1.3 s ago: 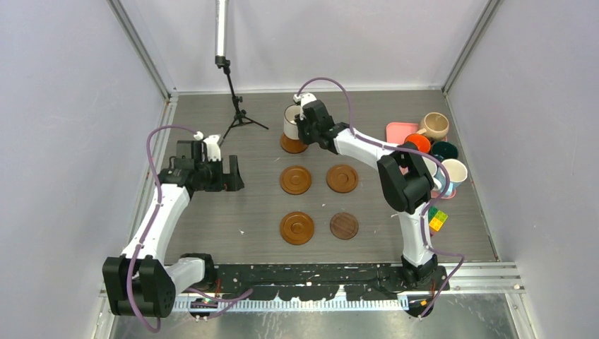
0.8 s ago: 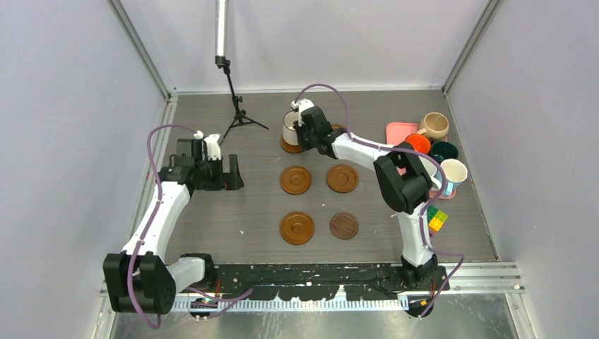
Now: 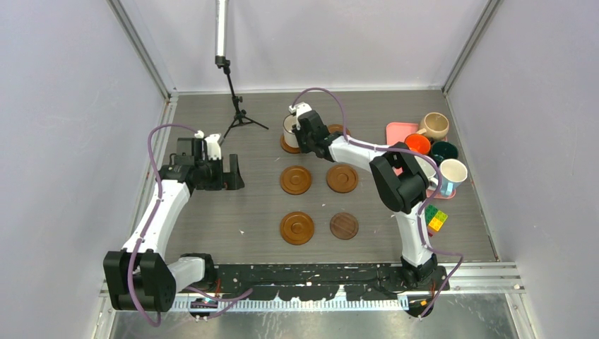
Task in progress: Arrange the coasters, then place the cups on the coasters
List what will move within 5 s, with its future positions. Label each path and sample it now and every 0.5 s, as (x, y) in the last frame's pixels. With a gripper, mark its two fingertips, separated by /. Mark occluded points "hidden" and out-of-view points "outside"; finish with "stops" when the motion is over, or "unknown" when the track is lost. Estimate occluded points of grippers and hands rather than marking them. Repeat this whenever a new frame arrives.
robot's left gripper: (218, 185)/(243, 184) (218, 185)/(243, 184) (219, 179)/(243, 183) (221, 176)/(244, 181) (221, 174)/(245, 179) (220, 174)/(244, 179) (218, 174)/(242, 179) stops
robot's right gripper: (300, 144)/(303, 142) (294, 146)/(308, 140) (308, 131)/(327, 123) (386, 115)/(407, 117) (431, 121)/(443, 129) (425, 128)/(436, 134) (422, 130)/(429, 135) (420, 130)/(427, 134) (418, 134)/(424, 137) (418, 135)/(425, 139) (419, 140)/(424, 142)

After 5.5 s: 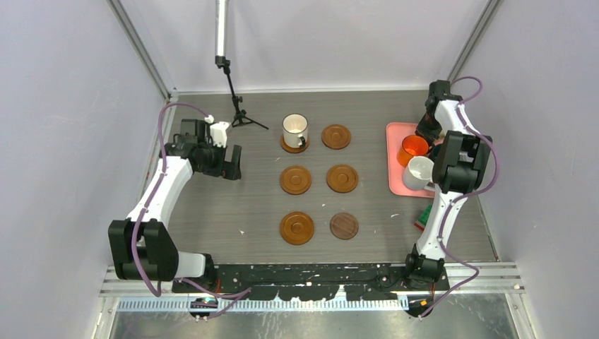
beige mug: (433, 126) (434, 124) (433, 120) (432, 114) (407, 97) (368, 103) (339, 113) (338, 120) (337, 127) stops
robot's right gripper: (421, 140)/(425, 142) (421, 138)/(425, 140) (423, 134)/(427, 136) (424, 129)/(429, 131) (400, 111)/(405, 111) (357, 110)/(361, 109) (345, 131)/(349, 129) (344, 137)/(348, 135) (343, 143)/(347, 141) (342, 145)/(346, 143) (338, 148)/(351, 141)

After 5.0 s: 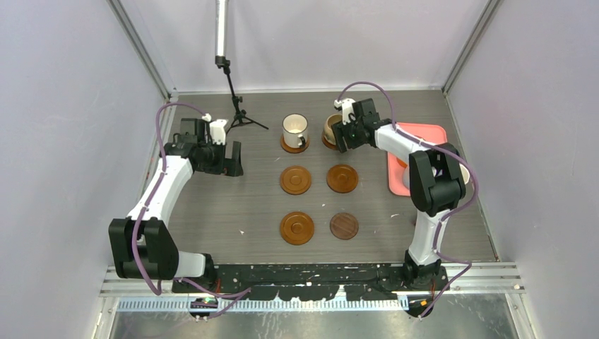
orange mug: (413, 150) (413, 150) (413, 150) (413, 150) (412, 150) (410, 150) (407, 148) (404, 147) (403, 144) (402, 140) (401, 136)
robot's right gripper: (338, 148)/(352, 141) (361, 122)/(379, 116) (419, 142)/(433, 130) (428, 150)/(437, 137) (429, 154)/(437, 141) (428, 154)/(436, 141) (424, 154)/(431, 142) (416, 155)/(424, 143) (414, 159)/(421, 147) (413, 156)/(419, 148) (412, 152)/(417, 146)

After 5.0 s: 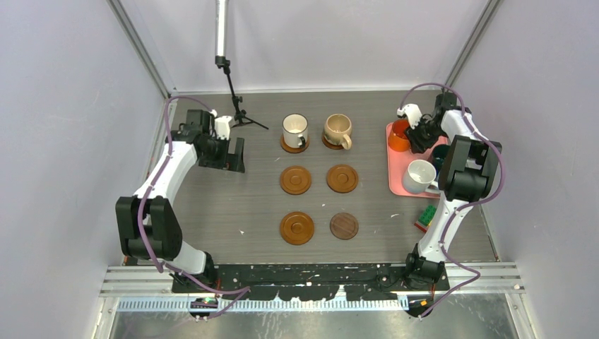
orange mug: (401, 136) (401, 136) (392, 118) (350, 108) (309, 143) (295, 162) (293, 167) (294, 170) stops
robot's left gripper: (220, 167)/(244, 170) (220, 167)/(244, 170) (220, 168)/(244, 172) (220, 175)/(244, 178) (220, 180)/(244, 183) stops
robot's right gripper: (412, 151)/(417, 146) (413, 151)/(415, 148) (406, 137)/(408, 135) (363, 127)/(366, 125) (322, 162)/(325, 160) (303, 179)/(306, 178) (302, 186)/(305, 185) (303, 191)/(306, 189) (303, 194)/(307, 192) (299, 193)/(308, 189) (302, 193)/(321, 182)

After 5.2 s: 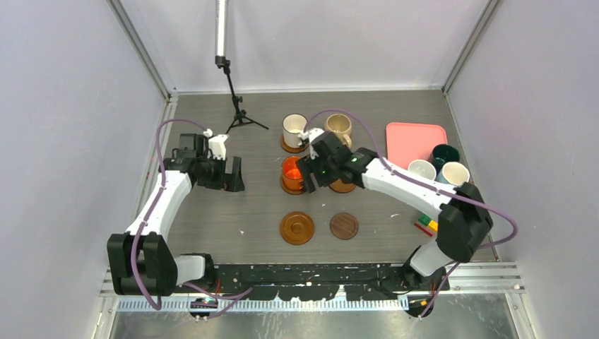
plain white mug: (419, 177) (419, 177) (419, 177) (419, 177) (418, 176) (416, 172) (410, 160) (409, 157) (408, 152) (408, 146) (407, 143)
robot's left gripper: (220, 184)/(244, 187) (231, 182)/(252, 192) (232, 180)/(253, 190) (232, 180)/(253, 190) (231, 180)/(253, 189) (230, 180)/(252, 189) stops
robot's right gripper: (307, 184)/(326, 174) (351, 138)/(371, 132) (419, 167)/(436, 160) (428, 195)/(439, 187) (426, 195)/(438, 189) (412, 188)/(423, 182) (404, 169)/(415, 164) (413, 172)/(426, 168) (409, 174)/(419, 171) (407, 168)/(415, 167) (408, 161)/(412, 160)

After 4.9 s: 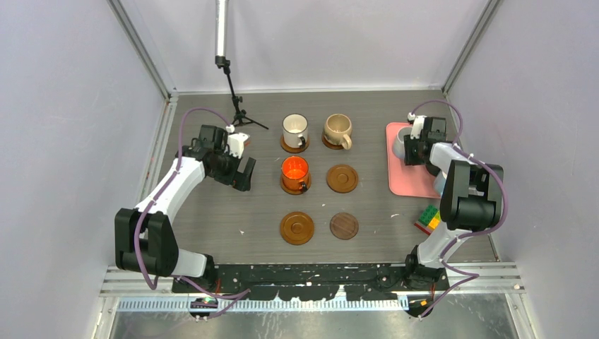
plain white mug: (407, 143) (408, 144) (383, 145) (343, 186) (304, 226) (295, 219) stops
robot's right gripper: (406, 161)/(413, 161) (409, 162)/(413, 162) (391, 162)/(395, 161) (352, 220)/(354, 216) (322, 234)/(323, 230) (311, 228)/(313, 223) (313, 232)/(314, 227) (313, 241)/(318, 225) (325, 232)/(331, 212) (332, 215)/(335, 210) (327, 216)/(327, 216)

